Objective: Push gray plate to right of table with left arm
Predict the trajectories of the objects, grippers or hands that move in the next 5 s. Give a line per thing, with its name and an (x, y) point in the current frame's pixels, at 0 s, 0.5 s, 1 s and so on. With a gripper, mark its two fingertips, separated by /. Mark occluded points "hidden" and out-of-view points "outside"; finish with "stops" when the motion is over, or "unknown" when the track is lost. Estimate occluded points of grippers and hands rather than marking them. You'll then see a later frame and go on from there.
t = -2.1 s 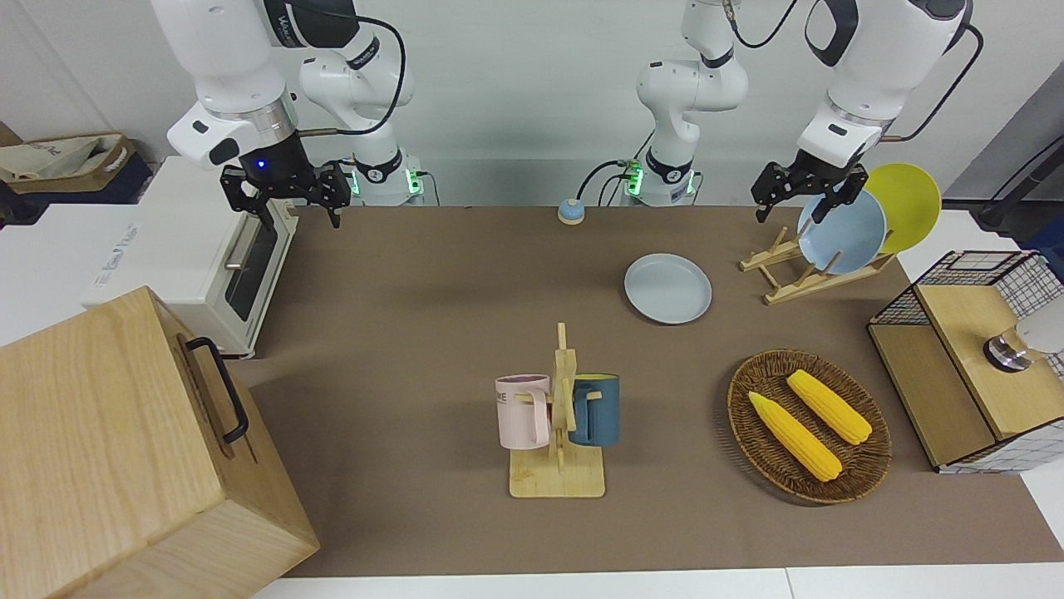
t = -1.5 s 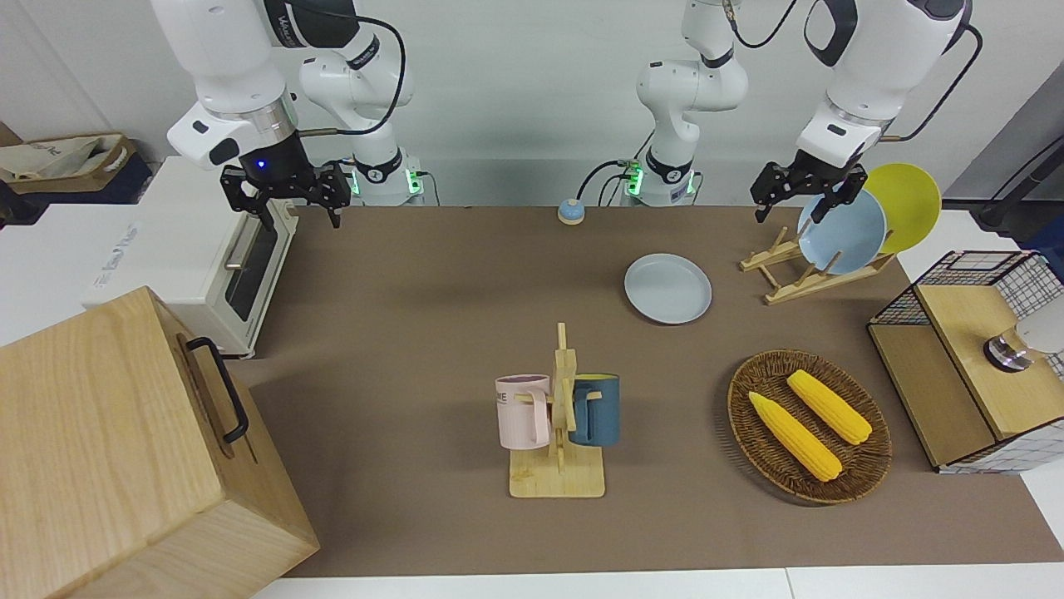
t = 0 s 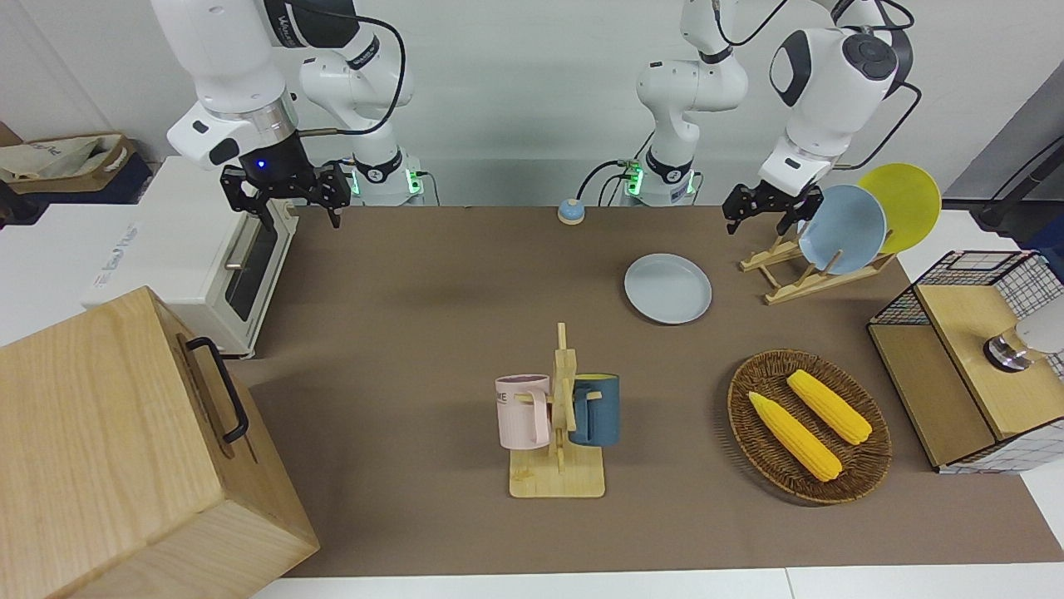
gray plate: (668, 288) (668, 288) (668, 288) (668, 288) (668, 288) (668, 288) (668, 288) (666, 288) (650, 289) (610, 291) (567, 291)
robot's left gripper: (729, 231)/(775, 231) (716, 243)/(759, 243) (705, 254)/(747, 254) (695, 266)/(735, 265) (684, 280)/(722, 279) (684, 281)/(722, 280) (697, 285)/(710, 284) (702, 285)/(704, 285) (686, 285)/(686, 285) (649, 289)/(650, 289) (604, 287)/(605, 287)

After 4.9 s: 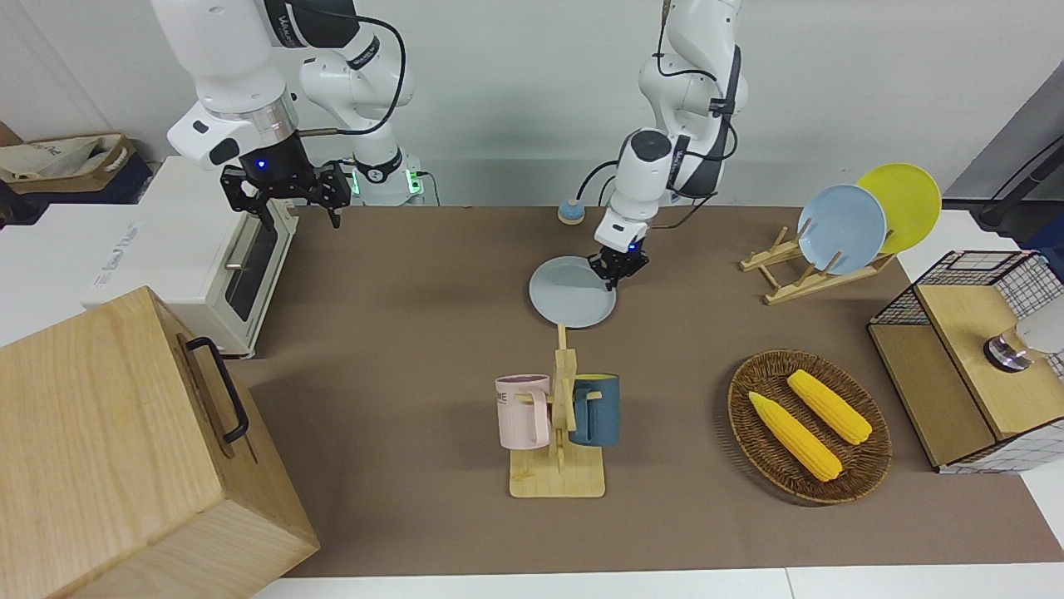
gray plate: (572, 291) (532, 288) (490, 288) (460, 290) (435, 291) stops
robot's left gripper: (611, 288)/(611, 287) (569, 284)/(570, 284) (529, 283)/(529, 283) (498, 285)/(498, 284) (472, 285)/(473, 285) (467, 287)/(476, 286) (447, 286)/(487, 281) (459, 290)/(499, 283) (514, 285)/(557, 278) (588, 254)/(634, 250) (652, 245)/(699, 243)

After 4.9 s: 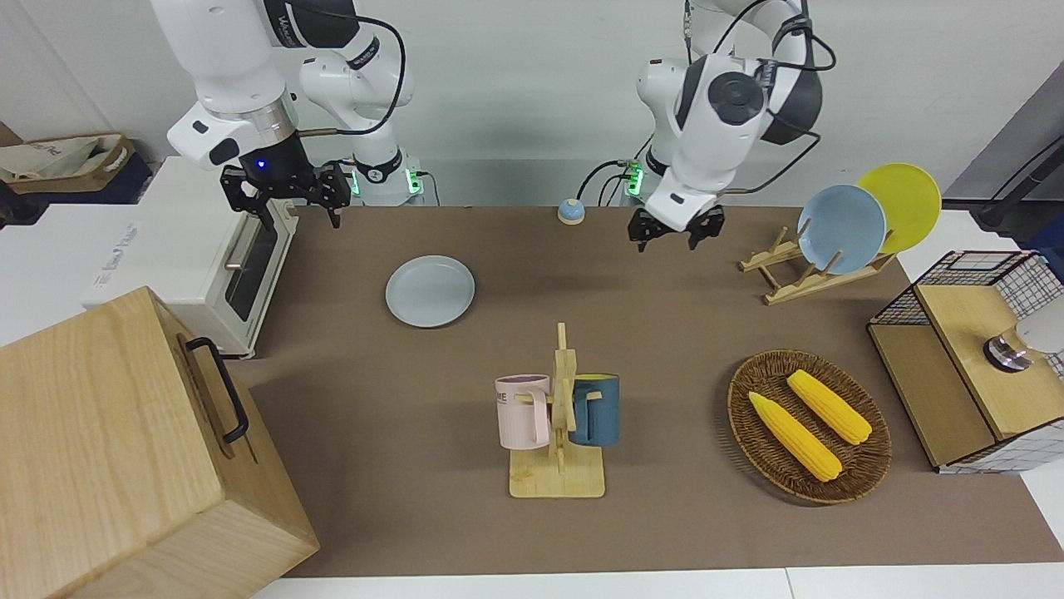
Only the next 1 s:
robot's left gripper: (642, 247)/(689, 245) (727, 226)/(775, 227) (761, 216)/(811, 218)

